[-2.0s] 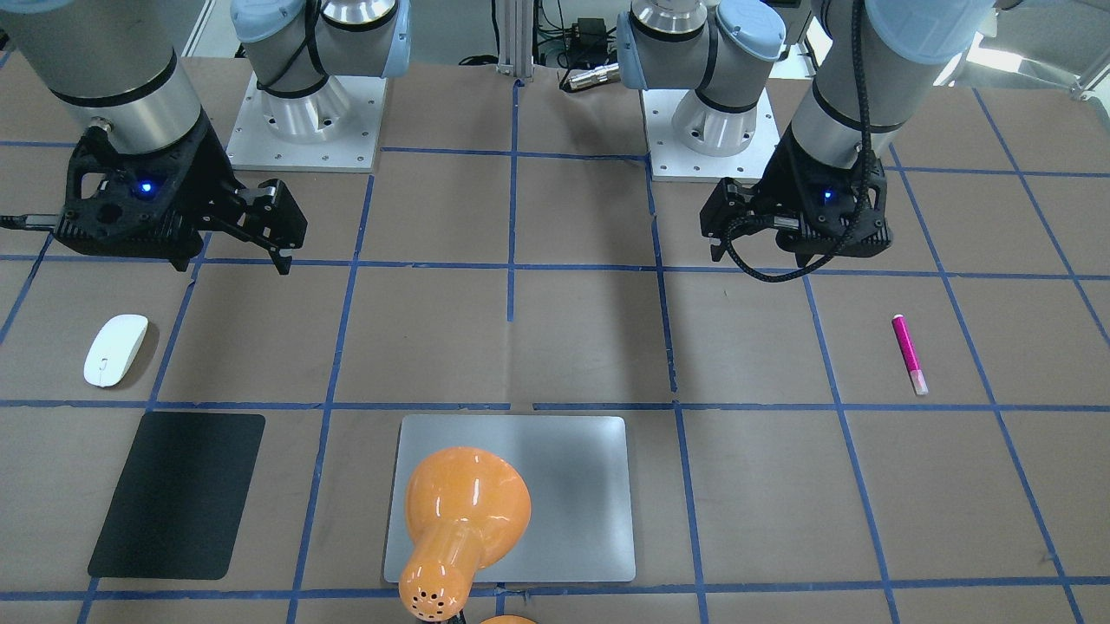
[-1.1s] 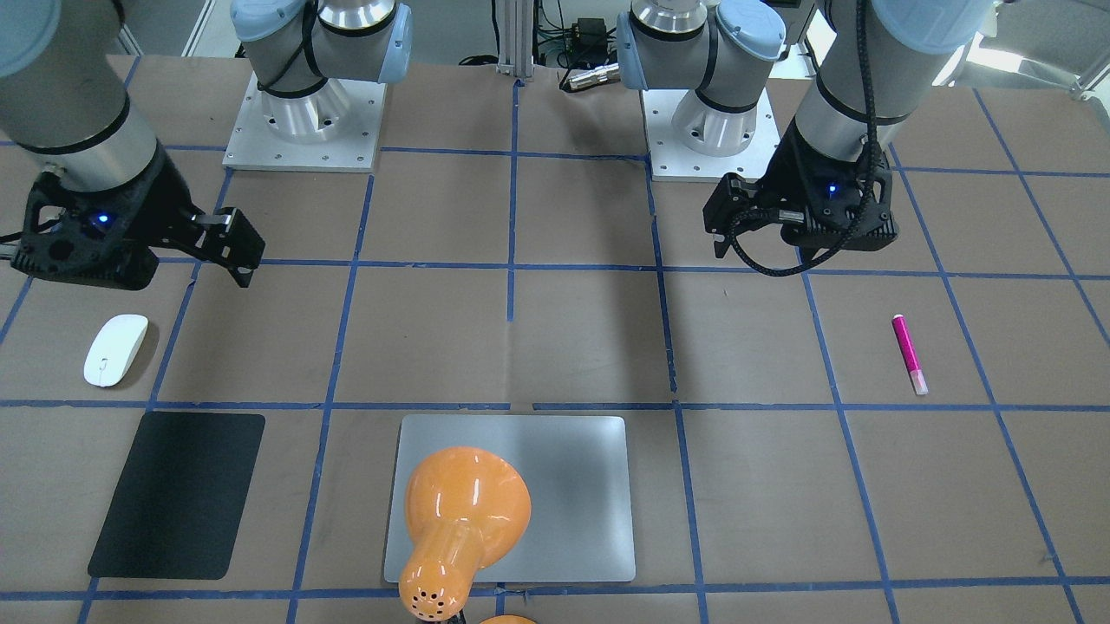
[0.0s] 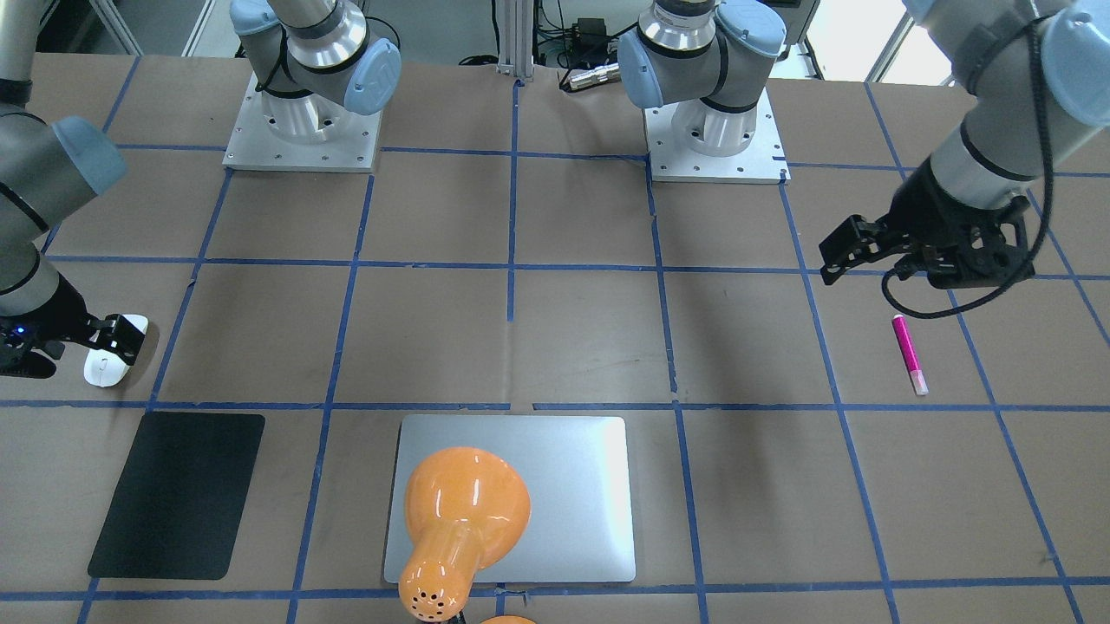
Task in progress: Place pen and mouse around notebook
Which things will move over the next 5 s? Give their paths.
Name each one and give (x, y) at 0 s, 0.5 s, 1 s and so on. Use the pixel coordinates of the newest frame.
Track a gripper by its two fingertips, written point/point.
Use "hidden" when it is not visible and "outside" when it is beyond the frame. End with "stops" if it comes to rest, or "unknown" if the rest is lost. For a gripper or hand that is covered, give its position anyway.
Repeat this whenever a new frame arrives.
white computer mouse: (114, 350) (114, 350) (103, 362) (83, 383) (122, 432) (171, 474) stops
pink pen: (909, 354) (909, 354) (909, 354) (909, 354) (909, 354) (912, 353) (919, 353) (927, 352) (947, 354) (850, 380) (751, 382)
robot's left gripper: (906, 278)/(840, 281) (974, 304)/(913, 306) (975, 332)/(915, 332) (947, 341)/(893, 340) (933, 351)/(883, 349) (918, 357)/(886, 355) (910, 358)/(896, 357) (932, 356)/(922, 356) (945, 367)/(935, 370) (866, 387)/(858, 393) (734, 387)/(728, 395)
robot's right gripper: (132, 360)/(66, 355) (145, 357)/(81, 353) (140, 351)/(95, 350) (105, 375)/(58, 374) (170, 457)/(122, 460) (199, 475)/(153, 477) (205, 481)/(128, 484) (287, 369)/(202, 369) (331, 288)/(242, 286) (316, 272)/(226, 271) (317, 274)/(228, 273)

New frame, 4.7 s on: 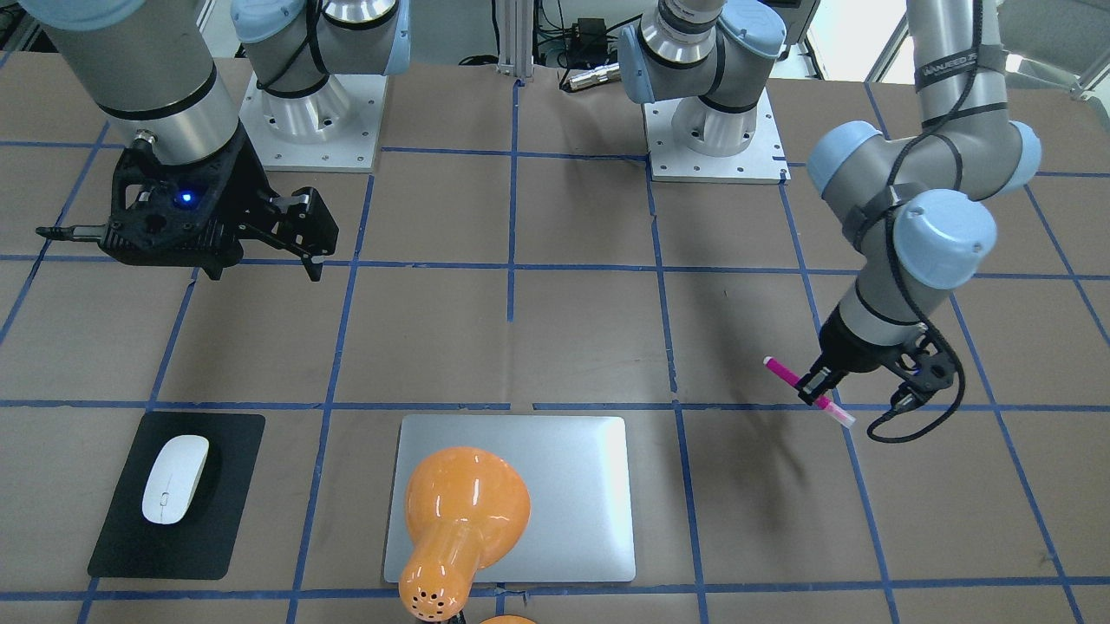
pink pen: (808, 392) (709, 376) (610, 359) (546, 351) (530, 351) (519, 352) stops
robot's left gripper: (813, 390)/(806, 397) (681, 379)/(675, 388) (590, 354)/(586, 363) (550, 347)/(547, 356) (531, 349)/(529, 358) (526, 349)/(524, 358) (522, 347)/(520, 357) (521, 342)/(516, 360) (547, 338)/(525, 381) (628, 341)/(579, 377) (746, 308)/(676, 318)

